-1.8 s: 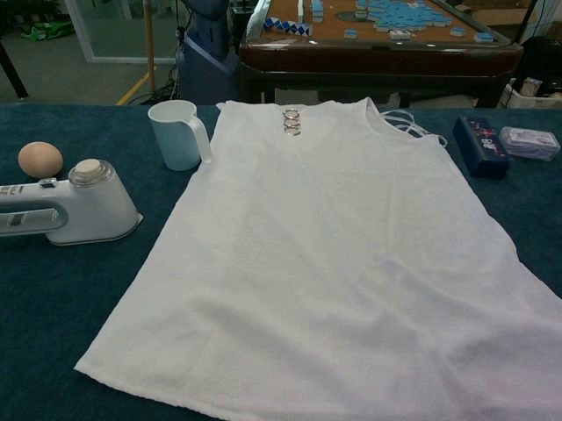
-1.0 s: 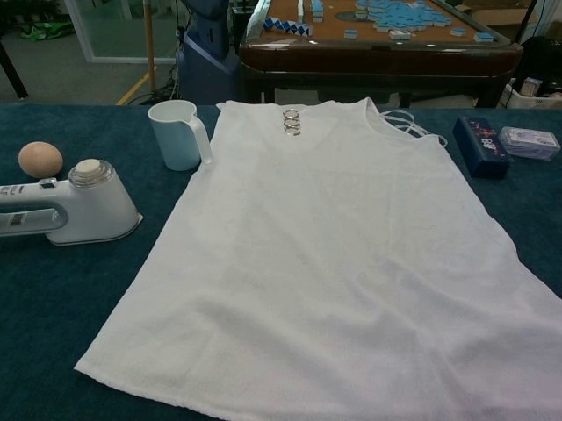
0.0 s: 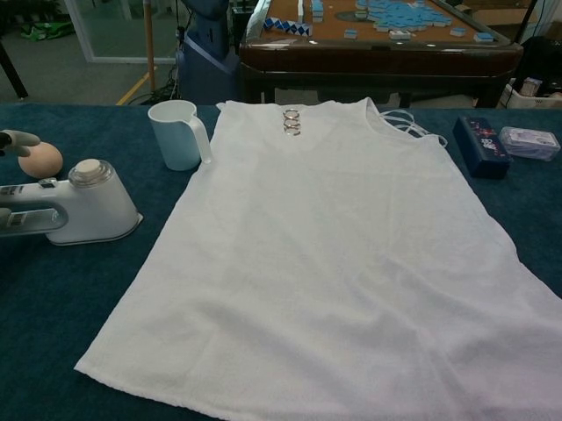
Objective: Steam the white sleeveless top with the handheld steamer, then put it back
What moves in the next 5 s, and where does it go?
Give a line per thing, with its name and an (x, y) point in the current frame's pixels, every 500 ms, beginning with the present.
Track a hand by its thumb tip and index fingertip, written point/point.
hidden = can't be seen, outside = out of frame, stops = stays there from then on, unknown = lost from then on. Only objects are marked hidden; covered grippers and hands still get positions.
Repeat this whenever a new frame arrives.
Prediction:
white handheld steamer: (72, 204) (72, 204) (71, 200) (69, 199) (75, 201) (79, 196) (97, 176) (130, 167) (181, 185) (214, 205) (227, 201)
left robot hand: (10, 213)/(40, 141) (19, 218)/(40, 147) (25, 207)/(40, 160) (33, 203)/(42, 171) (47, 205)/(56, 175) (54, 201)/(61, 171) (69, 184)/(79, 151) (103, 174)/(113, 138) (159, 186)/(167, 149) (194, 202)/(203, 167) (209, 199)/(215, 164)
right robot hand: outside outside outside outside outside outside outside outside (552, 375)/(448, 266) (500, 397)/(412, 284) (427, 410)/(355, 304)

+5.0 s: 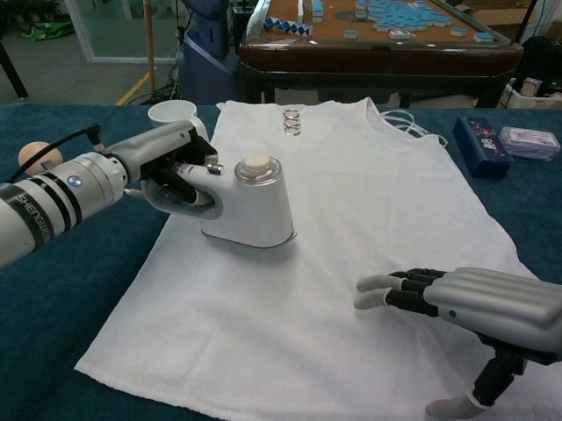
white handheld steamer: (227, 201) (235, 208) (248, 226) (250, 233) (223, 220) (199, 205) (233, 211) (252, 207) (225, 190) (197, 184) (180, 193)
left robot hand: (209, 199)/(215, 164) (217, 206)/(222, 172) (230, 221)/(234, 187) (231, 227)/(236, 193) (203, 214)/(210, 182) (180, 199)/(187, 166) (214, 202)/(222, 169) (235, 200)/(239, 169) (210, 186)/(213, 156) (182, 180)/(187, 150) (164, 189)/(170, 157)
right robot hand: (427, 410)/(355, 304) (419, 356)/(350, 306) (421, 334)/(351, 311) (427, 335)/(354, 317) (427, 336)/(354, 318) (427, 338)/(353, 320) (430, 338)/(356, 318) (429, 337)/(355, 318) (425, 338)/(351, 319) (425, 340)/(350, 321) (428, 343)/(353, 324)

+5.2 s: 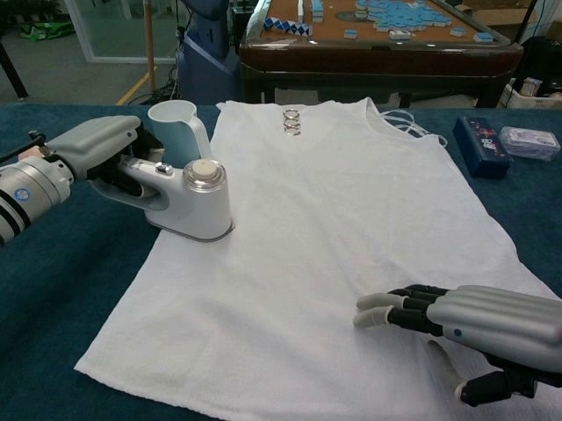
white handheld steamer: (170, 197) (140, 213) (133, 216) (188, 239) (169, 239) (123, 216) (83, 196) (61, 193) (56, 202) stops
left robot hand: (155, 192)/(161, 160) (122, 208)/(130, 173) (112, 211)/(122, 174) (167, 232)/(178, 193) (148, 232)/(157, 194) (103, 211)/(112, 174) (61, 193)/(68, 156) (35, 192)/(38, 158) (31, 207)/(49, 138) (36, 204)/(41, 140) (17, 196)/(16, 148)
right robot hand: (431, 342)/(354, 323) (431, 341)/(353, 322) (434, 343)/(357, 323) (441, 340)/(363, 320) (436, 343)/(358, 323) (433, 339)/(356, 317) (451, 305)/(378, 257) (500, 236)/(435, 129) (530, 203)/(469, 85) (554, 184)/(503, 67) (560, 186)/(530, 68)

